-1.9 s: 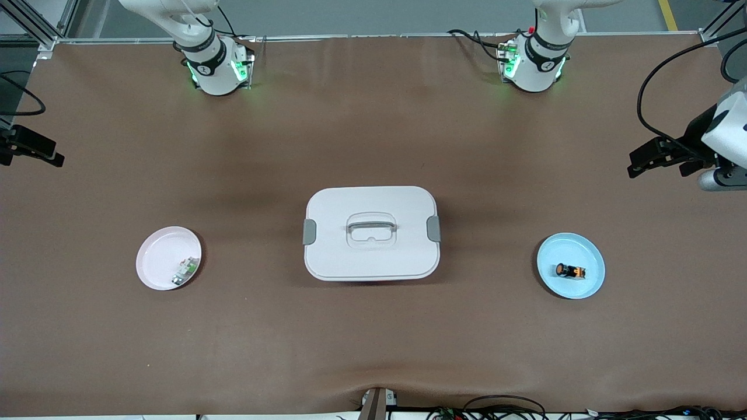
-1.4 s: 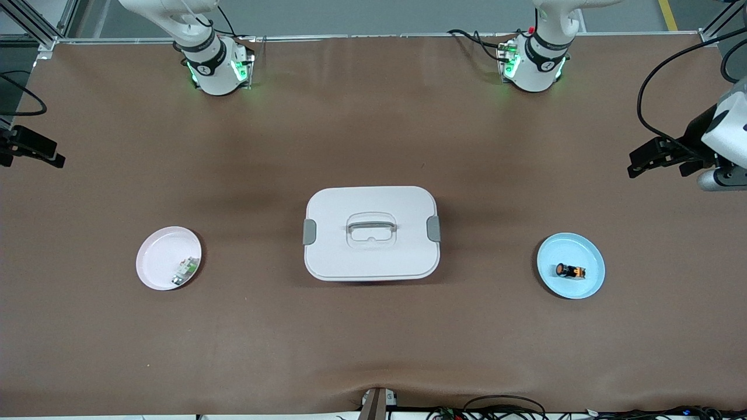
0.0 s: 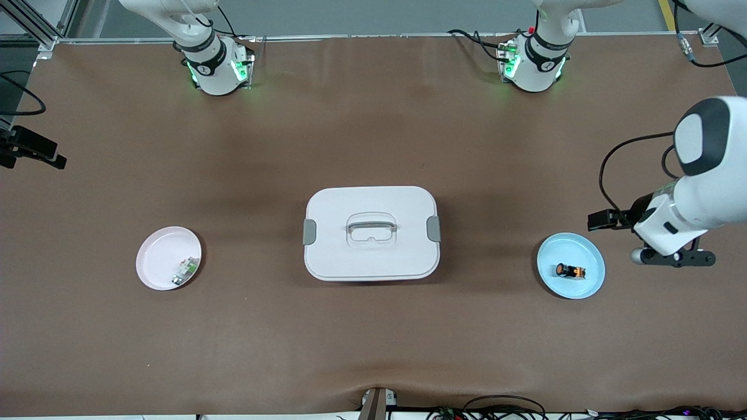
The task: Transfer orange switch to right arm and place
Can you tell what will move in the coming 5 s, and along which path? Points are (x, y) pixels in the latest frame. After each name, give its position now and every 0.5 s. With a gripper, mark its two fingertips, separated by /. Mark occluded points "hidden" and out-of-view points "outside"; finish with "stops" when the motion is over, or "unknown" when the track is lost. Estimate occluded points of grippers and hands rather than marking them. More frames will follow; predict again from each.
robot's left gripper: (591, 227)/(630, 229) (583, 247)/(621, 249) (578, 263)/(613, 265) (567, 270)/(600, 275) (561, 268)/(592, 275) (559, 270)/(589, 275) (557, 269)/(586, 274) (556, 269)/(584, 274) (556, 270)/(578, 274) (551, 275)/(573, 274) (552, 280)/(571, 270)

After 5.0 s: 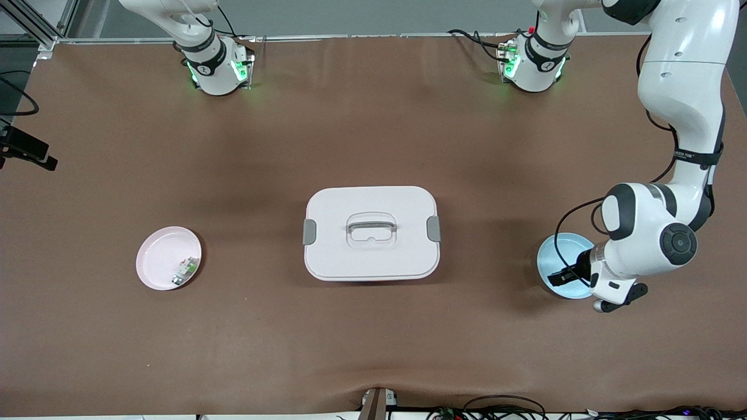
orange and black switch: (563, 276) (541, 262) (519, 248) (496, 223) (465, 214) (381, 189) (343, 176) (326, 168) stops
robot's left gripper: (552, 280)/(571, 270) (531, 275)/(545, 256) (499, 256)/(510, 232) (485, 239)/(493, 212) (459, 236)/(461, 204) (369, 212)/(371, 182) (326, 196)/(331, 168) (316, 187)/(322, 159) stops
robot's right gripper: (4, 164)/(53, 166) (4, 164)/(53, 166) (6, 164)/(55, 165) (6, 165)/(55, 166) (23, 179)/(69, 181) (30, 170)/(63, 170) (45, 172)/(63, 166) (108, 200)/(126, 194) (142, 191)/(160, 188) (188, 190)/(209, 188) (256, 190)/(283, 190)

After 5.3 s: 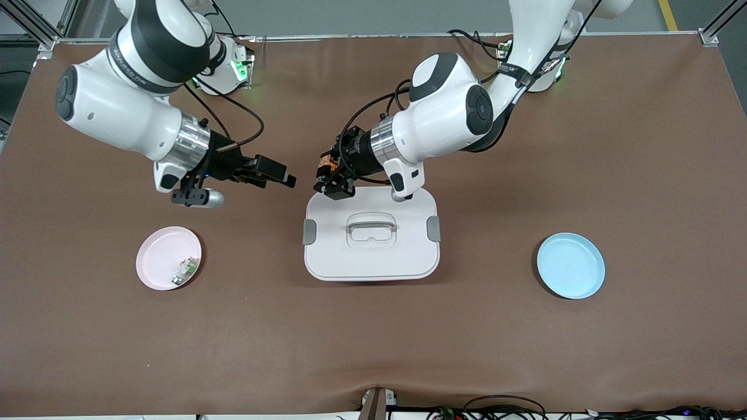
orange and black switch: (326, 167) (326, 167) (326, 167) (326, 167) (326, 167) (325, 166) (323, 167) (301, 180) (232, 198) (180, 217) (155, 239)
robot's left gripper: (317, 187)/(323, 160) (317, 187)/(323, 160) (317, 187)/(323, 160) (317, 187)/(324, 160) (318, 188)/(325, 161) (318, 187)/(325, 160) (318, 188)/(325, 160) (319, 191)/(328, 155) (339, 198)/(349, 161) (395, 200)/(411, 166) (467, 200)/(495, 177)
robot's right gripper: (268, 183)/(296, 182) (291, 170)/(320, 169) (303, 167)/(332, 165) (313, 174)/(342, 172) (315, 176)/(343, 174) (328, 176)/(341, 175) (328, 176)/(341, 175) (313, 183)/(326, 182) (225, 202)/(239, 192) (160, 219)/(172, 205) (146, 248)/(156, 233)

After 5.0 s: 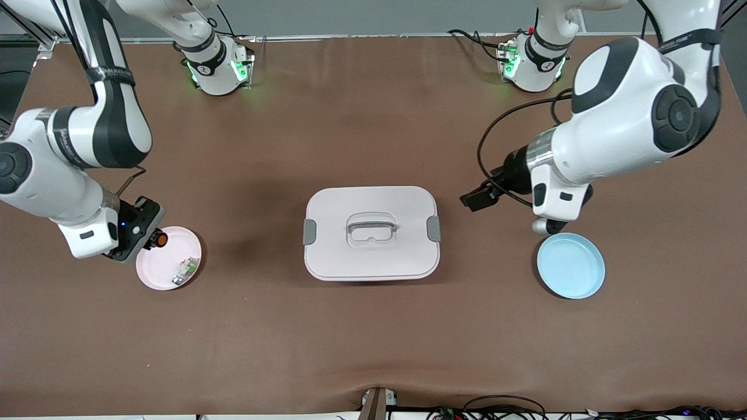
orange and black switch: (155, 238) (153, 250) (149, 254) (156, 256) (161, 256) stops
robot's left gripper: (465, 200)/(493, 176) (561, 209)/(599, 204) (602, 203)/(649, 203) (635, 212)/(681, 207) (633, 201)/(679, 197) (626, 187)/(669, 182) (627, 174)/(670, 168) (633, 168)/(677, 162) (639, 166)/(684, 162) (640, 179)/(685, 174) (640, 177)/(685, 172)
robot's right gripper: (146, 247)/(156, 232) (147, 263)/(157, 250) (139, 263)/(148, 250) (146, 265)/(154, 253) (153, 265)/(161, 253) (156, 264)/(164, 252) (156, 264)/(165, 252) (142, 268)/(162, 243) (119, 263)/(142, 236) (108, 248)/(141, 229) (79, 229)/(117, 220)

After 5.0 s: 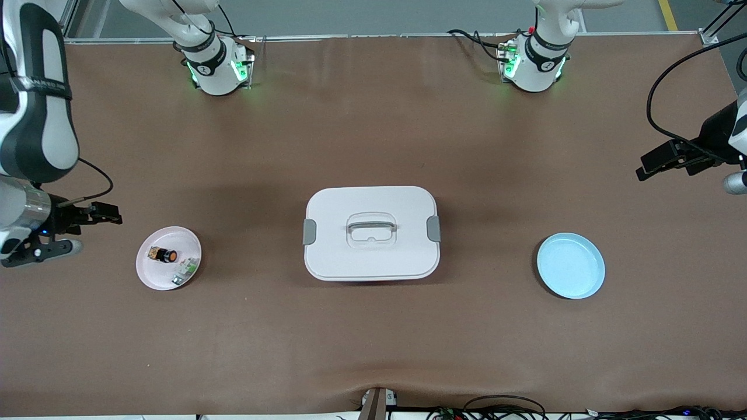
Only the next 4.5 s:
robot's right gripper: (79, 230)/(118, 220) (45, 217)/(87, 211) (6, 216)/(53, 213) (6, 199)/(52, 199) (24, 193)/(69, 194) (17, 175)/(62, 179) (13, 172)/(60, 174) (19, 167)/(69, 168) (27, 169)/(75, 169) (27, 161)/(74, 164)

